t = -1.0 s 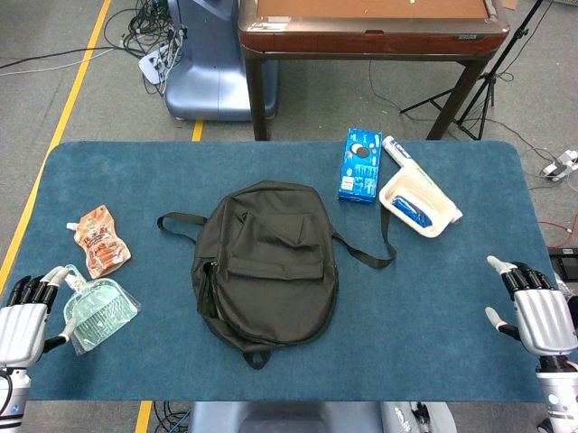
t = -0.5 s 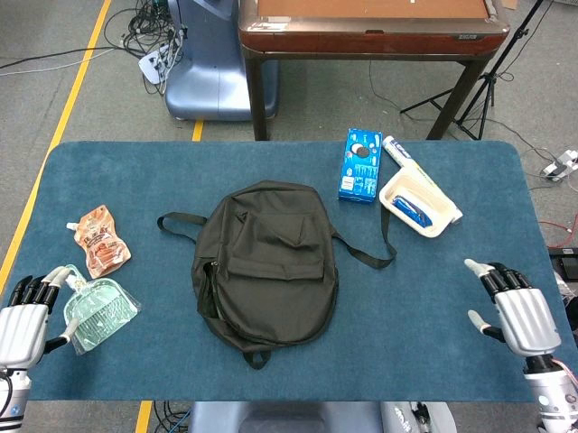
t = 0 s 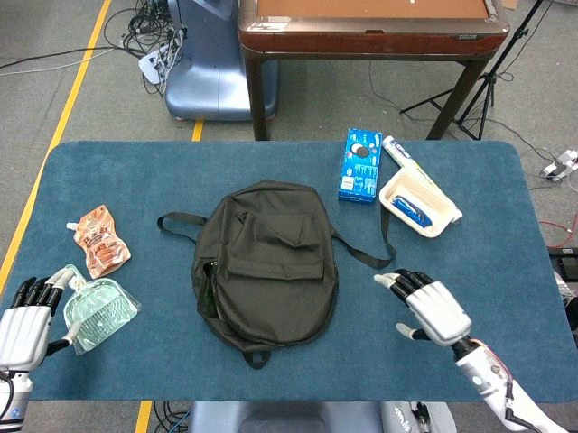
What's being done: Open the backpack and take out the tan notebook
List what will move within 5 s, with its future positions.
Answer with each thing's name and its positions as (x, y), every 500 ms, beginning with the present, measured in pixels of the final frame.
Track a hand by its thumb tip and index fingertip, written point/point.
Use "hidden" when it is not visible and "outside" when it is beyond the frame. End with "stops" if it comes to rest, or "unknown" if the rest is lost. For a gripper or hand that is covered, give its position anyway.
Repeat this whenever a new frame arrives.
left robot hand: (79, 323)/(73, 271) (79, 325)/(74, 273) (82, 327)/(76, 275) (84, 328)/(78, 276) (84, 329)/(78, 277) (84, 329)/(78, 278) (96, 316)/(94, 266) (171, 305)/(181, 281) (219, 309)/(235, 292) (228, 302)/(261, 282) (232, 305)/(269, 286)
right robot hand: (397, 325)/(375, 277) (325, 343)/(292, 292) (286, 346)/(251, 297) (267, 343)/(234, 297) (273, 327)/(245, 288) (274, 312)/(260, 294) (278, 291)/(268, 278) (283, 253)/(275, 240) (286, 242)/(279, 231) stops

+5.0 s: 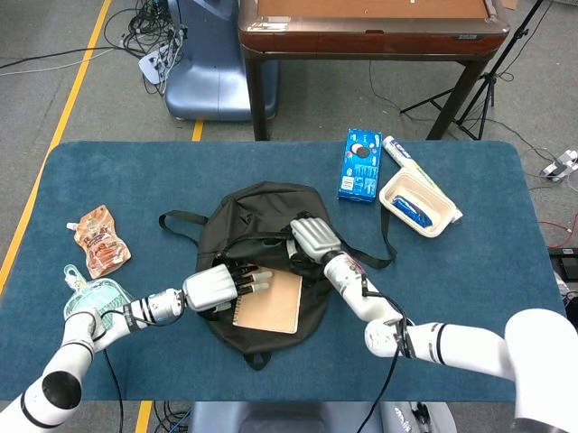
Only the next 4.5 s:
tan spiral notebook: (267, 300) (268, 300) (281, 298) (283, 296) (277, 300) (242, 288) (200, 260) (193, 230) (211, 226) (214, 244)
left robot hand: (231, 305)/(268, 286) (236, 307)/(274, 287) (254, 315)/(279, 298) (263, 318)/(272, 309) (255, 312)/(263, 302) (223, 294)/(227, 282) (187, 263)/(188, 250) (188, 233)/(188, 219) (219, 239)/(223, 213) (238, 269)/(251, 223)
right robot hand: (290, 241)/(283, 233) (291, 241)/(284, 233) (294, 235)/(288, 226) (299, 232)/(292, 222) (296, 245)/(290, 233) (293, 282)/(277, 250) (306, 311)/(280, 256) (336, 303)/(315, 242) (358, 296)/(342, 233) (369, 292)/(356, 229)

